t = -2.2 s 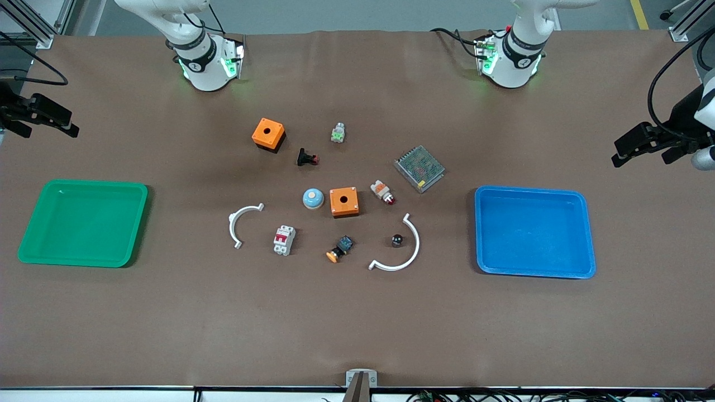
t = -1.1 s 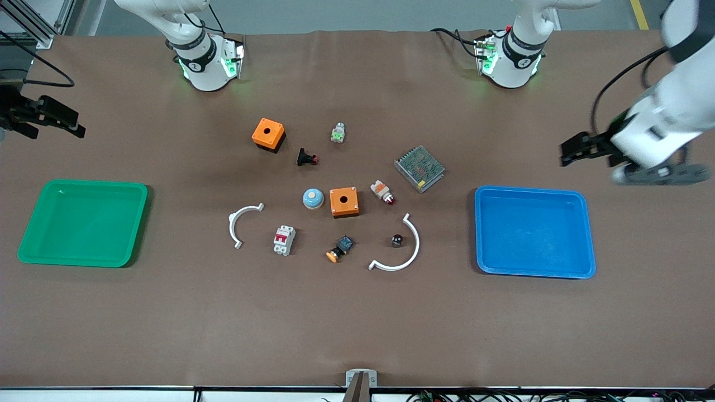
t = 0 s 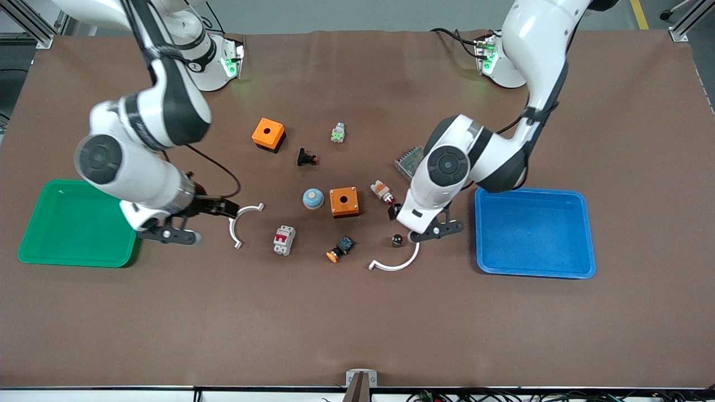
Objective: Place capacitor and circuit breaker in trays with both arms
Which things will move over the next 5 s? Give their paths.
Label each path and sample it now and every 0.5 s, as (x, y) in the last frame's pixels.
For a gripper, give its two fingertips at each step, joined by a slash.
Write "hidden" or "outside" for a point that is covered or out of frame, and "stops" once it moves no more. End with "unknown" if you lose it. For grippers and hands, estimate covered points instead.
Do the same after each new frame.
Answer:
white and red circuit breaker: (284, 240) (284, 240) (284, 240) (284, 241) (284, 241) (241, 243) (159, 234) (92, 226) (78, 219) (80, 219) (85, 221)
small black capacitor: (397, 240) hidden hidden hidden hidden hidden hidden hidden (456, 228) (528, 225) (534, 230)
robot's left gripper: (398, 218)/(430, 211) (381, 242)/(409, 234) (385, 245)/(412, 237) (385, 243)/(410, 237) (385, 242)/(406, 236) (388, 242)/(404, 238) (392, 242)/(402, 240) (405, 244)/(415, 241) (464, 229)/(476, 226) (531, 225)/(543, 224) (533, 232)/(544, 231)
robot's right gripper: (201, 211)/(235, 215) (254, 229)/(285, 232) (265, 237)/(295, 240) (271, 241)/(294, 244) (277, 242)/(289, 244) (232, 246)/(244, 249) (127, 243)/(140, 246) (83, 227)/(95, 229) (68, 219)/(80, 220) (73, 221)/(85, 222) (71, 222)/(89, 224)

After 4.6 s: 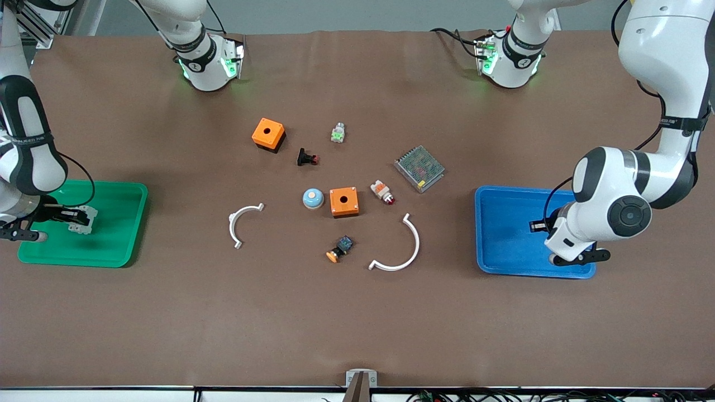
robot's left gripper: (537, 227)/(549, 225) (532, 233)/(543, 232) (531, 235)/(542, 233) (528, 234)/(546, 232) (542, 209)/(579, 205) (595, 158)/(636, 156) (616, 161)/(660, 160) (622, 179)/(665, 178) stops
robot's right gripper: (74, 221)/(86, 222) (66, 223)/(89, 225) (48, 225)/(79, 226) (69, 212)/(104, 213) (75, 192)/(113, 193) (71, 183)/(110, 184) (80, 181)/(120, 181) (73, 181)/(113, 181) (57, 171)/(99, 172) (40, 150)/(85, 151) (33, 142)/(77, 144)

